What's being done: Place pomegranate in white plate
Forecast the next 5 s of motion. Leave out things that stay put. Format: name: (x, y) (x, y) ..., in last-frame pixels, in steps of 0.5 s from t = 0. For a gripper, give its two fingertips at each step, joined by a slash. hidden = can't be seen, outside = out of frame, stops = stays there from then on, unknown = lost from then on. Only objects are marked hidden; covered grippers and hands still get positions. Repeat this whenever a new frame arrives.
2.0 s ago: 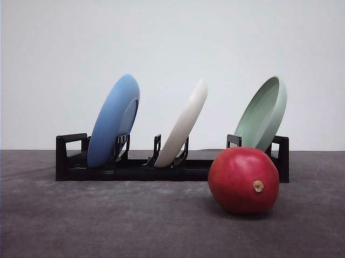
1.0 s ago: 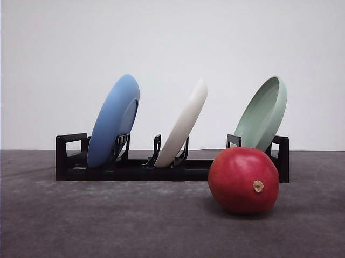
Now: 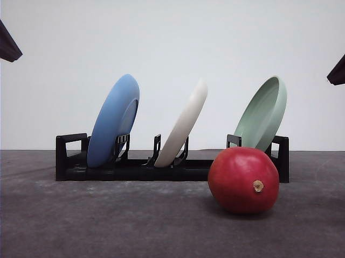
white plate: (182, 124) (182, 124) (182, 124) (182, 124) (182, 124) (182, 124) (175, 112) (159, 79) (127, 73) (87, 92) (103, 142)
robot's left gripper: (17, 53)/(22, 48) (49, 40)/(59, 29) (136, 56)/(150, 53) (187, 93)/(205, 95) (203, 111)/(216, 112) (208, 111)/(209, 111) (202, 84)/(203, 83) (189, 44)/(190, 44) (163, 2)/(163, 1) (105, 47)/(106, 47) (111, 152)/(111, 153)
robot's right gripper: (324, 77)/(334, 84) (319, 72)/(337, 85) stops

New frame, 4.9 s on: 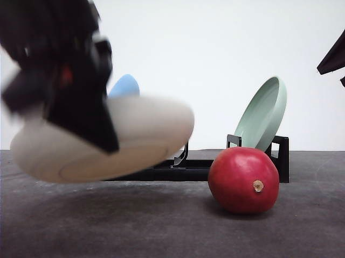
white plate: (102, 139) (107, 160) (109, 187) (110, 203) stops
red pomegranate: (244, 180) (244, 180) (244, 180) (244, 180) (244, 180) (244, 180) (244, 180) (244, 180) (244, 180) (256, 170) (200, 138)
robot's left gripper: (114, 130)/(114, 131) (112, 187)/(112, 188) (125, 175)/(123, 192) (139, 147)/(139, 167) (94, 81)/(111, 71) (12, 58)/(32, 51) (0, 61)/(21, 54) stops
robot's right gripper: (319, 71)/(338, 83) (319, 71)/(338, 83) (319, 70)/(337, 82) (319, 70)/(337, 82) (319, 70)/(337, 82) (311, 64)/(334, 83) (269, 64)/(298, 87) (219, 134)/(266, 151) (212, 184)/(262, 198) (229, 186)/(269, 197) (175, 136)/(209, 146)

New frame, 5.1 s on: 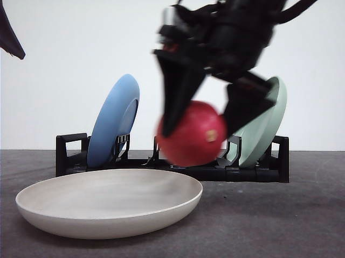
red pomegranate: (191, 134) (130, 170) (128, 174) (126, 177) stops
robot's left gripper: (0, 61)/(22, 54) (0, 61)/(21, 54) (0, 61)/(22, 54) (0, 61)/(22, 54) (0, 61)/(21, 54) (8, 61)/(8, 61) (1, 68)/(1, 68) outside outside outside outside
robot's right gripper: (154, 141)/(188, 150) (100, 179)/(136, 184) (90, 185)/(137, 192) (127, 72)/(167, 87) (228, 101)/(263, 114) (296, 95)/(297, 95) stops

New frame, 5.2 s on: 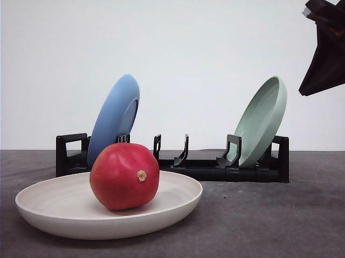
robot's right gripper: (299, 95)/(300, 95) outside outside outside stops

